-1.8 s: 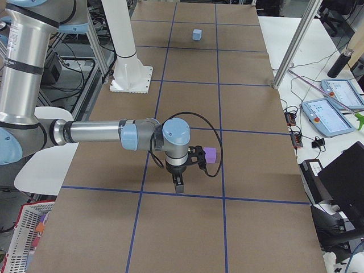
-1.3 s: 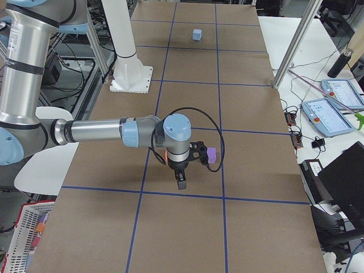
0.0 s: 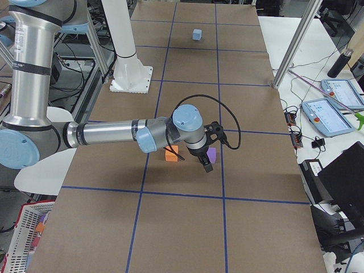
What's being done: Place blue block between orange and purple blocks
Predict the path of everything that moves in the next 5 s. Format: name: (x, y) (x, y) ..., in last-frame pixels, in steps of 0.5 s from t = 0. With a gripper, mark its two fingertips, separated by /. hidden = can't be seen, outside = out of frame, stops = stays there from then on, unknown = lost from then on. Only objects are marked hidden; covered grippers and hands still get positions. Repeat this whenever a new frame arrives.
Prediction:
light blue block: (197, 35) (197, 35) (197, 35) (197, 35) (196, 35) (199, 36) (199, 43) (195, 57) (192, 71) (190, 78) (190, 79)
robot's left gripper: (216, 1)/(212, 5) (212, 17)/(208, 22) (204, 29)/(201, 34) (198, 32)/(195, 37) (195, 34)/(192, 38) (195, 35)/(193, 38) (199, 40)/(197, 44) (191, 61)/(189, 65) (187, 74)/(185, 78) (190, 72)/(188, 79) (202, 56)/(200, 62)
robot's right gripper: (199, 152)/(208, 169) (200, 150)/(208, 167) (200, 150)/(208, 168) (199, 151)/(207, 169) (198, 152)/(206, 169) (198, 152)/(206, 169) (198, 152)/(206, 169) (198, 152)/(206, 169) (198, 152)/(205, 169) (198, 151)/(205, 169) (202, 131)/(207, 149)

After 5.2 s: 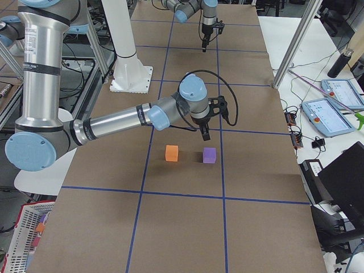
light blue block: (189, 79) (189, 79) (189, 79) (189, 79) (189, 79) (189, 79) (190, 80) (196, 84) (202, 94) (207, 117) (201, 131)
robot's left gripper: (206, 48)/(203, 55) (218, 22)/(213, 29) (218, 6)/(214, 13) outside stops
robot's right gripper: (203, 121)/(207, 138) (201, 84)/(200, 99) (189, 61)/(186, 72) (187, 60)/(185, 69) (191, 66)/(189, 74) (191, 72)/(188, 80) (190, 74)/(188, 81) (194, 75)/(193, 81) (202, 88)/(203, 94) (205, 114)/(207, 120) (194, 136)/(195, 144)

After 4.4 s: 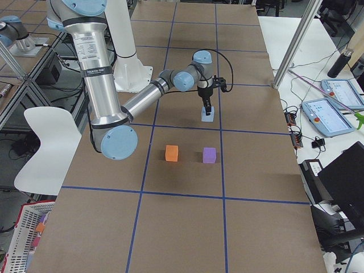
light blue block: (208, 114) (202, 129) (196, 143) (192, 152) (192, 153) (191, 154) (191, 154) hidden hidden hidden hidden
robot's right gripper: (206, 109)/(207, 115) (196, 134)/(197, 141) (190, 143)/(191, 151) (192, 144)/(193, 153) (192, 139)/(194, 153) (197, 151)/(201, 167) (186, 174)/(190, 193) (180, 182)/(181, 202) stops

